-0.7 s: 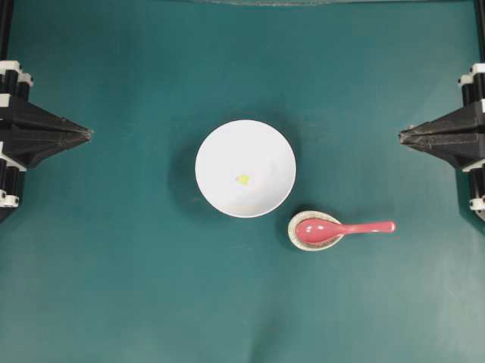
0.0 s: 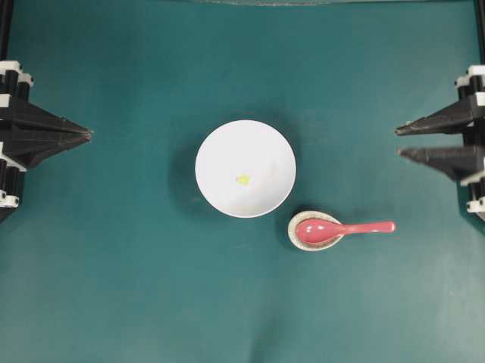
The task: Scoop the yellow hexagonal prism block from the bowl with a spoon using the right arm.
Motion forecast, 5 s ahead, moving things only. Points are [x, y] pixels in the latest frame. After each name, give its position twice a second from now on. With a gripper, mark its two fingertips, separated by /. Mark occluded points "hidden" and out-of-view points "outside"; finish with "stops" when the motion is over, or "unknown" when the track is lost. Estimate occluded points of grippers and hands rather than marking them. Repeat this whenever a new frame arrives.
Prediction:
red spoon: [341, 229] [341, 229] [341, 229] [341, 229] [341, 229] [341, 229] [338, 234] [340, 232] [326, 210] [308, 185] [290, 172]
robot's left gripper: [87, 126]/[86, 134] [88, 126]/[87, 134] [88, 126]/[87, 134] [88, 127]/[87, 134] [88, 126]/[87, 134] [88, 127]/[87, 134] [91, 129]/[90, 137] [91, 129]/[90, 137] [96, 135]/[95, 142] stops
robot's right gripper: [407, 167]/[403, 118] [370, 199]/[363, 147] [350, 232]/[343, 186] [353, 248]/[348, 206] [357, 246]/[354, 206] [355, 247]/[352, 207] [351, 242]/[348, 217] [356, 246]/[351, 219] [344, 209]/[343, 182] [317, 184]/[320, 160] [296, 178]/[299, 153]

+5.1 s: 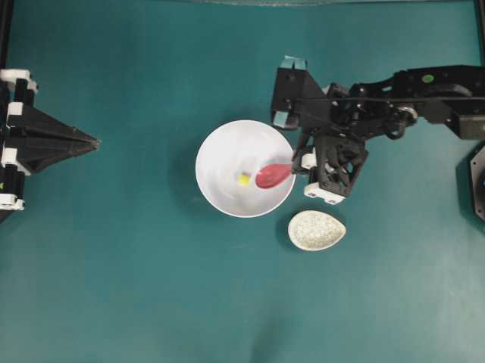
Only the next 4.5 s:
red spoon: [287, 171] [286, 170] [277, 171] [266, 170] [254, 168] [244, 167] [245, 160] [253, 147] [255, 143] [263, 140]
yellow hexagonal block: [243, 180] [243, 180] [241, 179] [232, 176] [222, 173] [214, 170] [213, 161] [228, 148] [231, 143] [237, 141]
robot's right gripper: [293, 176]/[297, 152] [289, 175]/[294, 151] [281, 175]/[286, 152] [262, 175]/[267, 152] [249, 172]/[254, 149] [247, 171]/[253, 148] [249, 166]/[255, 143] [266, 159]/[270, 132] [273, 155]/[277, 127] [284, 152]/[287, 123]

